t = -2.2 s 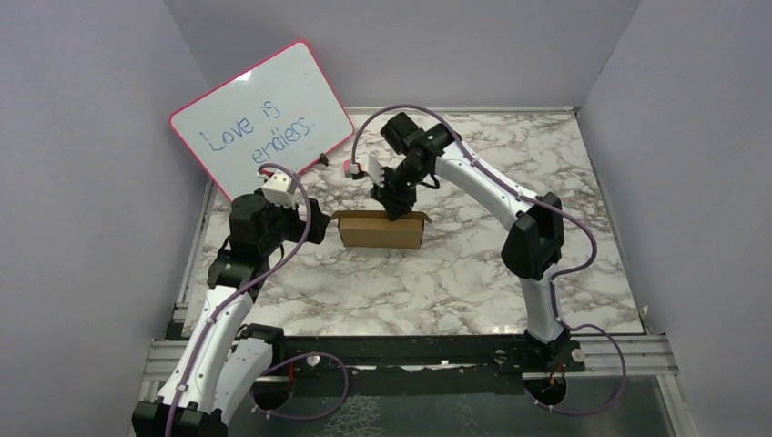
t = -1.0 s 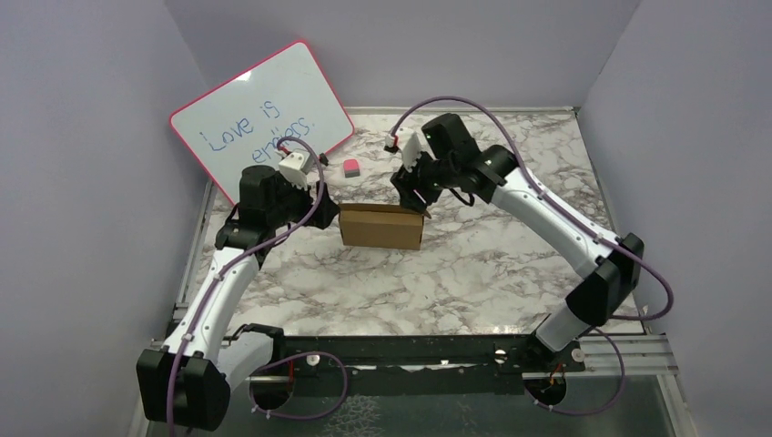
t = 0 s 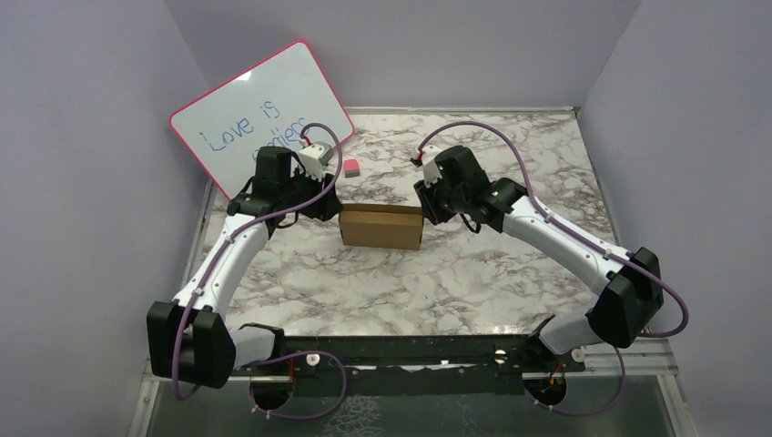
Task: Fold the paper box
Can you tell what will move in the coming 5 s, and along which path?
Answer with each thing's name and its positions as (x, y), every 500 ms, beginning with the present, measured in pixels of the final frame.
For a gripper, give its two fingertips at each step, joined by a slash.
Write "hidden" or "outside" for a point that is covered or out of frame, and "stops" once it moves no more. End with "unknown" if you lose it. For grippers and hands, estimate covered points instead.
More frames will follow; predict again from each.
robot's left gripper: (329, 200)/(342, 207) (335, 203)/(345, 207) (340, 207)/(345, 209) (344, 209)/(347, 210) (346, 210)/(348, 211) (348, 210)/(350, 211) (349, 210)/(350, 211) (347, 209)/(348, 209) (344, 207)/(344, 207) (344, 215)/(344, 215) (344, 226)/(344, 226)

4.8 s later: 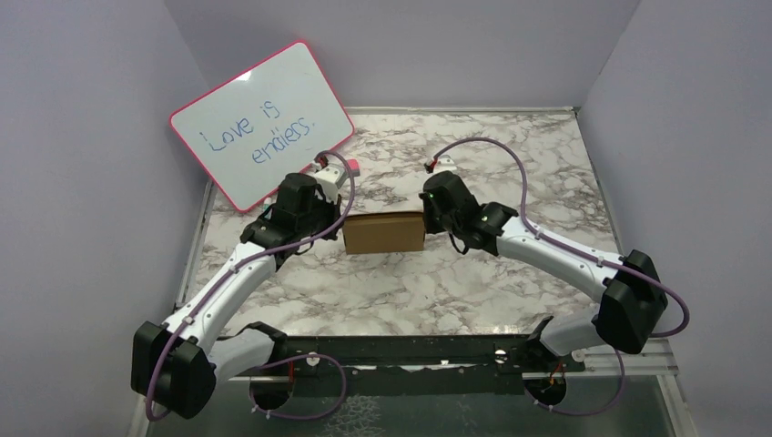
robot's left gripper: (344, 222)/(344, 222) (338, 220)/(345, 222) (324, 220)/(347, 216) (325, 223)/(338, 213) (332, 221)/(341, 212) (337, 223)/(346, 213) (339, 223)/(347, 216) (339, 224)/(342, 220) (337, 223)/(341, 220) (347, 215)/(351, 213) (344, 224)/(347, 223)
robot's right gripper: (425, 217)/(425, 217) (416, 217)/(433, 214) (418, 209)/(445, 212) (425, 212)/(441, 223) (424, 212)/(434, 223) (422, 213)/(429, 224) (422, 217)/(426, 222) (422, 217)/(424, 220) (422, 215)/(424, 217) (431, 207)/(433, 208) (432, 210)/(433, 211)

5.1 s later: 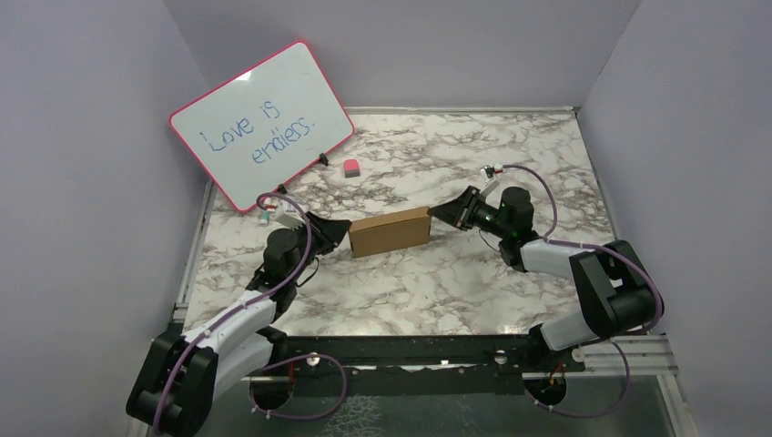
robot's left gripper: (344, 225)/(347, 223) (345, 225)/(347, 223) (341, 231)/(348, 224) (347, 233)/(351, 229) (346, 232)/(346, 232) (332, 216)/(346, 210) (361, 199)/(383, 212) (390, 208)/(404, 230) (398, 217)/(403, 226) (398, 206)/(403, 216) (401, 219)/(407, 234)
robot's right gripper: (432, 211)/(433, 211) (431, 210)/(433, 210) (431, 209)/(433, 210) (431, 209)/(433, 210) (431, 209)/(433, 210) (429, 208)/(438, 211) (440, 195)/(460, 189) (470, 210)/(496, 195) (471, 215)/(499, 201) (485, 213)/(515, 201) (493, 212)/(525, 203)

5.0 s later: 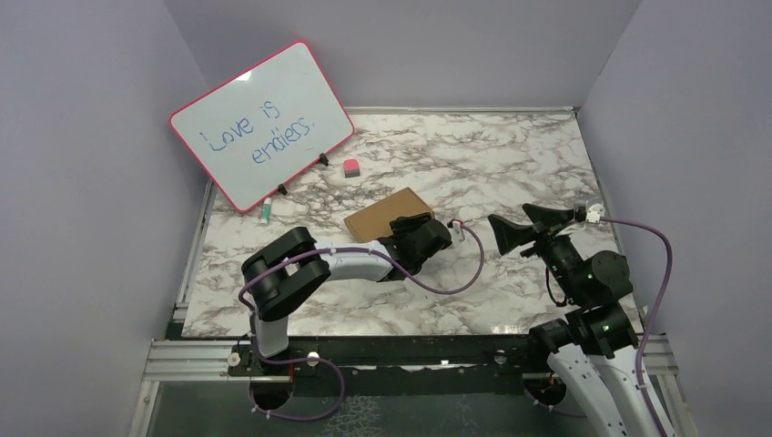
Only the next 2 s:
robot's left gripper: (400, 219)/(407, 235) (411, 226)/(425, 257) (332, 187)/(364, 188) (256, 187)/(292, 182) (238, 199)/(276, 190)
robot's right gripper: (493, 212)/(525, 203) (493, 211)/(525, 204) (501, 210)/(535, 206) (523, 205)/(562, 203) (521, 208)/(561, 207)

